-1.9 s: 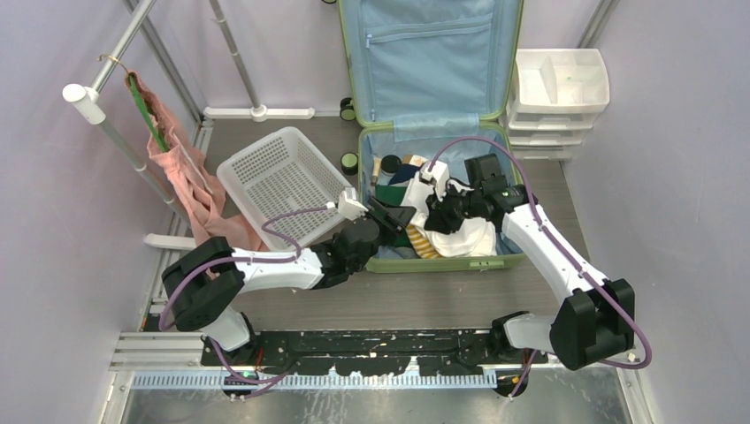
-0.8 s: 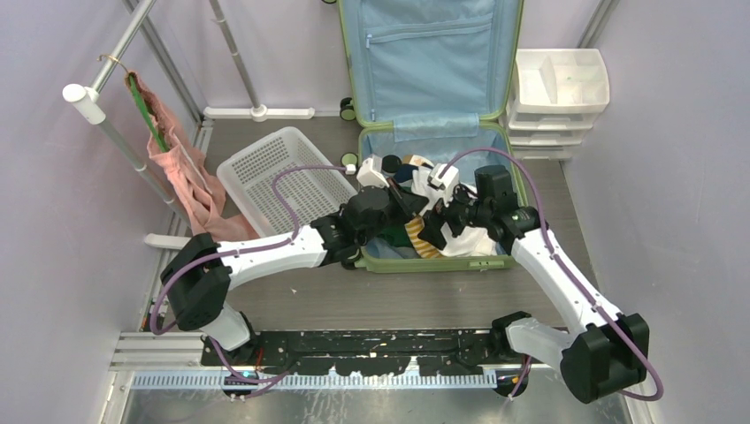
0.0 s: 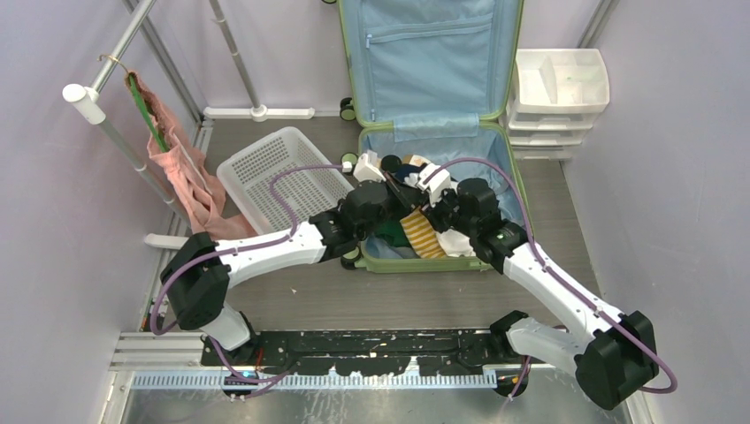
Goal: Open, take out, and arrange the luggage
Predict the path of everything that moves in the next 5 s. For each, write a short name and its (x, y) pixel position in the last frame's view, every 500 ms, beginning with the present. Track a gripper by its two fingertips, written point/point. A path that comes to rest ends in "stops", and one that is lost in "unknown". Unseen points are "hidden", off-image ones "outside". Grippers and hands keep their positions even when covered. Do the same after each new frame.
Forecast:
white cloth: (449, 219) (453, 219) (454, 220) (456, 220) (456, 221) (450, 219) (417, 208) (391, 204) (346, 199) (300, 195) (277, 195)
yellow striped cloth: (436, 231) (436, 231) (436, 231) (436, 231) (436, 231) (439, 230) (453, 227) stops
robot's left gripper: (423, 192)/(424, 192) (397, 195)/(419, 181) (393, 200)/(411, 188) (411, 211)/(422, 187) (424, 209)/(429, 197) (418, 192)/(420, 190) (396, 186)/(400, 186) (370, 177)/(373, 178) (324, 166)/(327, 169) (288, 159)/(291, 162) (279, 167)/(281, 170)
robot's right gripper: (421, 209)/(426, 204) (424, 214)/(428, 209) (426, 216)/(430, 211) (426, 219)/(429, 214) (426, 222)/(430, 217) (422, 231)/(430, 214) (426, 230)/(440, 202) (430, 223)/(450, 196) stops

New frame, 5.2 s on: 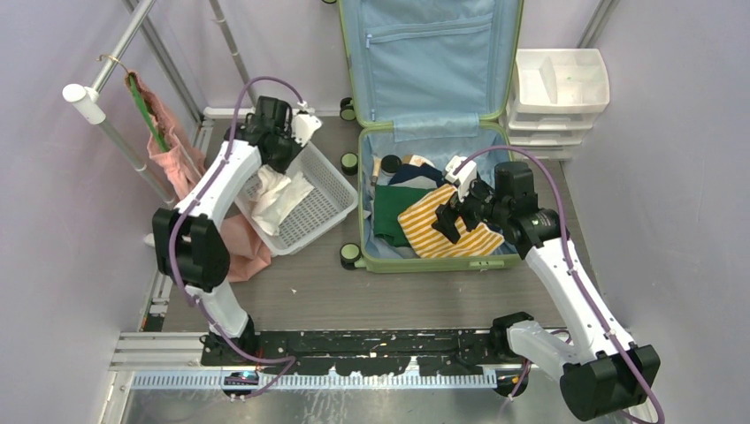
white cloth: (278, 196) (296, 182) (297, 197) (291, 200) stops
robot's left gripper: (285, 164)/(288, 167) (293, 161)/(296, 164) (296, 180)/(298, 182) (274, 163)/(286, 173) (265, 135)/(288, 143) (298, 218)/(312, 220) (301, 228)/(325, 229) (334, 251)/(349, 250) (367, 255)/(387, 258) (384, 242)/(406, 244) (395, 236)/(421, 239)
robot's right gripper: (433, 224)/(453, 196) (433, 224)/(453, 196) (433, 225)/(453, 197) (432, 225)/(452, 197) (432, 226)/(452, 198) (432, 229)/(451, 201) (421, 237)/(436, 213) (408, 236)/(428, 211) (414, 226)/(420, 219) stops

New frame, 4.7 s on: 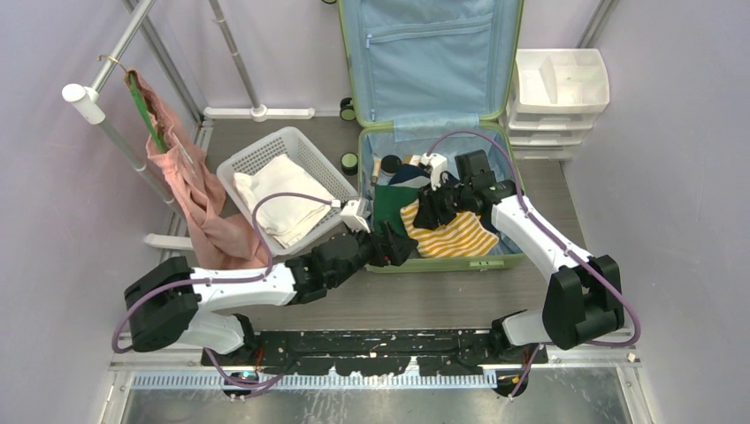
robot's left gripper: (392, 238)/(416, 240) (396, 237)/(422, 239) (407, 240)/(430, 240) (404, 239)/(427, 237) (409, 239)/(433, 238) (409, 238)/(432, 236) (410, 235)/(432, 231) (399, 219)/(422, 217) (402, 214)/(429, 214) (412, 223)/(436, 224) (425, 227)/(426, 227)
robot's right gripper: (414, 224)/(422, 217) (413, 226)/(423, 218) (423, 219)/(426, 218) (424, 216)/(425, 215) (422, 214)/(424, 213) (422, 215)/(424, 214) (424, 211)/(426, 210) (426, 210)/(428, 209) (426, 210)/(428, 209) (426, 210)/(428, 209) (425, 212)/(434, 208)

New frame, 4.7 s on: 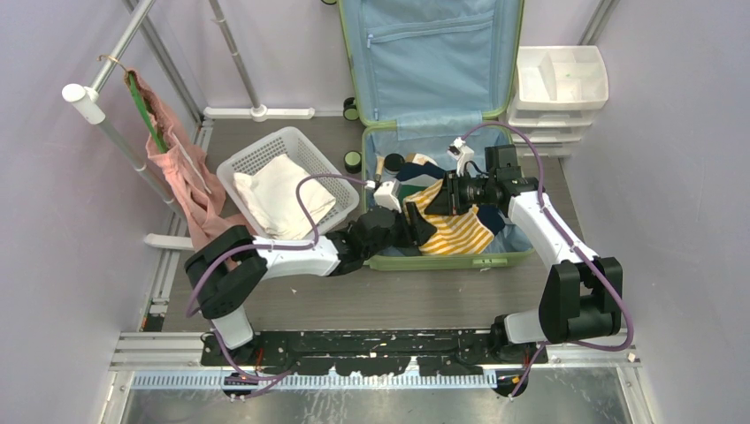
yellow striped cloth: (448, 220) (428, 215) (407, 210) (369, 200) (334, 197) (308, 197) (297, 198) (294, 197) (293, 196) stops
robot's left gripper: (417, 227)/(434, 227) (421, 226)/(423, 226) (399, 207)/(401, 207) (346, 188)/(348, 189) (309, 183)/(311, 184) (288, 175)/(290, 177) (280, 173)/(281, 175) (264, 139)/(283, 159) (289, 154)/(290, 154) (269, 175)/(277, 178) (303, 168)/(316, 169)
robot's right gripper: (426, 210)/(428, 210) (428, 209)/(449, 197) (436, 207)/(462, 191) stops

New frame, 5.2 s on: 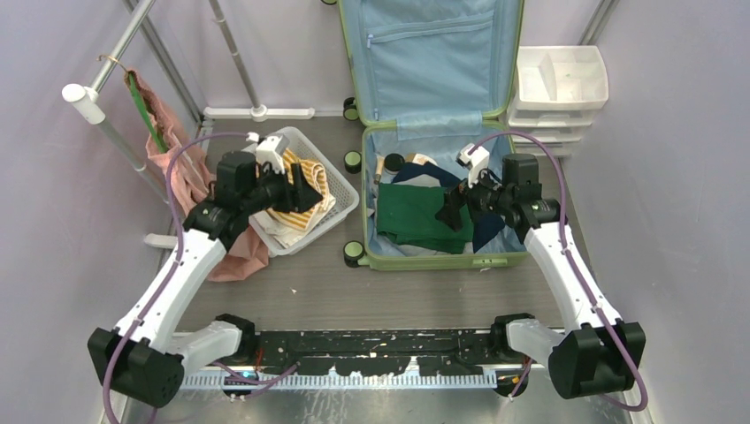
robot's left gripper: (305, 193)/(321, 195) (296, 213)/(322, 222) (300, 225)/(323, 234) (325, 224)/(339, 227) (340, 226)/(355, 230) (334, 236)/(351, 236) (336, 240)/(353, 239) (346, 238)/(364, 238) (354, 227)/(375, 223) (363, 215)/(387, 215) (371, 193)/(395, 202)
robot's right gripper: (437, 215)/(460, 195) (430, 211)/(447, 190) (435, 224)/(451, 205) (434, 222)/(453, 203) (396, 236)/(412, 213) (377, 240)/(394, 219) (386, 229)/(392, 223) (397, 218)/(399, 216) (400, 219)/(401, 217) (401, 227)/(406, 222) (411, 218)/(420, 211)

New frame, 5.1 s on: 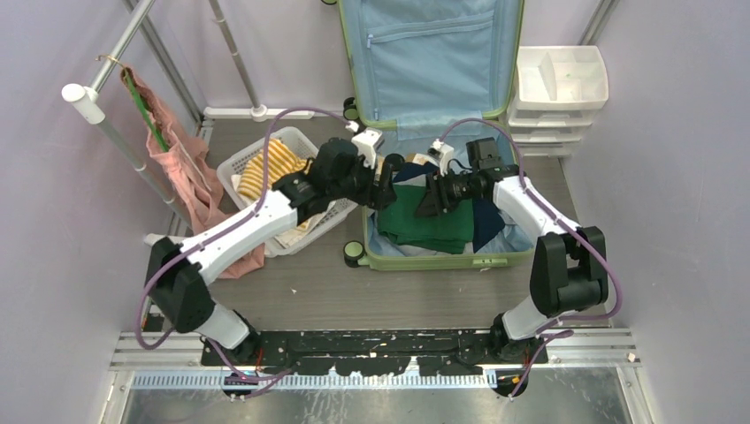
robot's left gripper: (371, 187)/(395, 197) (374, 175)/(395, 188) (378, 182)/(398, 192) (384, 182)/(406, 185) (385, 181)/(408, 183) (386, 181)/(409, 182) (386, 170)/(408, 172) (368, 185)/(390, 190) (354, 206)/(374, 213) (345, 210)/(366, 215) (342, 213)/(362, 219)
robot's right gripper: (414, 214)/(422, 209) (427, 216)/(429, 215) (431, 215)/(433, 215) (430, 215)/(432, 215) (430, 215)/(433, 214) (435, 208)/(438, 207) (431, 189)/(436, 185) (419, 180)/(427, 163) (409, 189)/(411, 163) (393, 195)/(393, 172) (386, 202)/(386, 184)

